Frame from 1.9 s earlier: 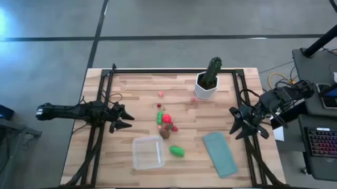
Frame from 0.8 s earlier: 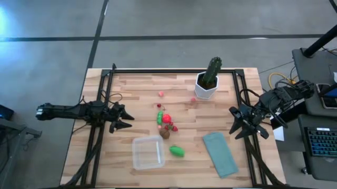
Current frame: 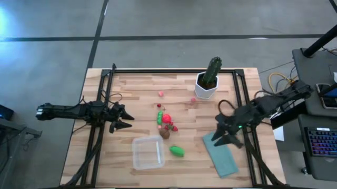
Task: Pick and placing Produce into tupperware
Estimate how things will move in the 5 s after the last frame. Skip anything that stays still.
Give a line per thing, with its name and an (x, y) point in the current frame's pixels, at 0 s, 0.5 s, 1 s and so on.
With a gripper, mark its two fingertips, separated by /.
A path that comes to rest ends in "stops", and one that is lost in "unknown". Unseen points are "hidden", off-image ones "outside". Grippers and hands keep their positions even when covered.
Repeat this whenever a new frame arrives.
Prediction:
green oval fruit: (177, 151) (177, 151) (177, 151) hidden hidden hidden hidden (155, 142) (153, 146) (150, 153) (148, 159)
robot's right gripper: (213, 146)/(211, 141) (192, 147)/(192, 140) (176, 153)/(177, 143) (178, 155)/(181, 145) (176, 157)/(179, 146) (175, 155)/(179, 144) (173, 153)/(175, 146) (163, 149)/(166, 141) (143, 149)/(146, 142) (147, 157)/(149, 149) (147, 151)/(150, 140)

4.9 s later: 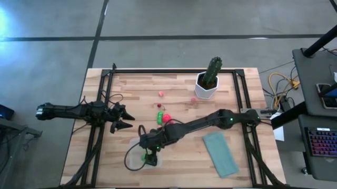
robot's right gripper: (145, 158)/(147, 147) (167, 137)/(167, 124) (165, 140)/(163, 128) (166, 140)/(164, 128) (168, 139)/(167, 128) (166, 138)/(164, 126) (166, 136)/(165, 126) (168, 135)/(167, 126) (165, 137)/(166, 129) (152, 148)/(153, 139) (149, 154)/(150, 145)

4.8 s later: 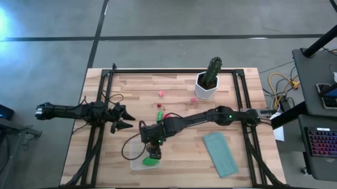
robot's right gripper: (150, 153)/(151, 144) (149, 148)/(150, 136) (163, 130)/(160, 120) (163, 130)/(161, 123) (162, 132)/(160, 126) (161, 132)/(159, 126) (162, 131)/(161, 127) (161, 127)/(160, 123) (161, 147)/(159, 142) (153, 154)/(152, 150) (150, 147)/(150, 136)

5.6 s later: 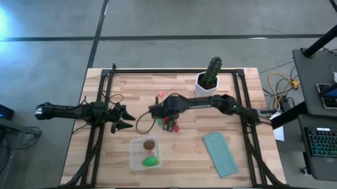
robot's right gripper: (171, 120)/(174, 112) (185, 110)/(184, 102) (194, 104)/(193, 96) (197, 105)/(195, 98) (194, 103)/(192, 96) (193, 104)/(191, 97) (195, 103)/(193, 97) (195, 102)/(194, 99) (194, 101)/(193, 98) (177, 114)/(176, 111) (158, 142)/(158, 138)

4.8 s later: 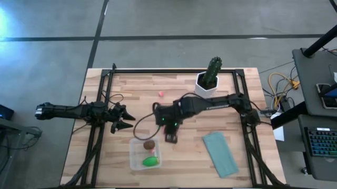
robot's right gripper: (166, 134)/(166, 130) (155, 153)/(155, 149) (151, 159)/(152, 153) (173, 134)/(178, 127) (175, 133)/(180, 127) (174, 131)/(179, 127) (175, 130)/(178, 127) (169, 131)/(171, 128) (152, 147)/(154, 144) (151, 159)/(153, 154) (161, 143)/(165, 135)

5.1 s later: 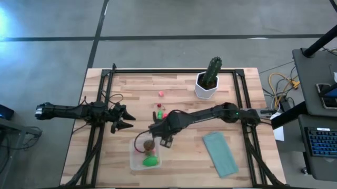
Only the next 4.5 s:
robot's right gripper: (167, 136)/(171, 128) (176, 128)/(175, 120) (175, 125)/(175, 118) (175, 125)/(175, 118) (174, 124)/(174, 120) (175, 122)/(175, 119) (156, 151)/(156, 148) (146, 160)/(147, 156) (151, 151)/(153, 144) (168, 132)/(173, 127)

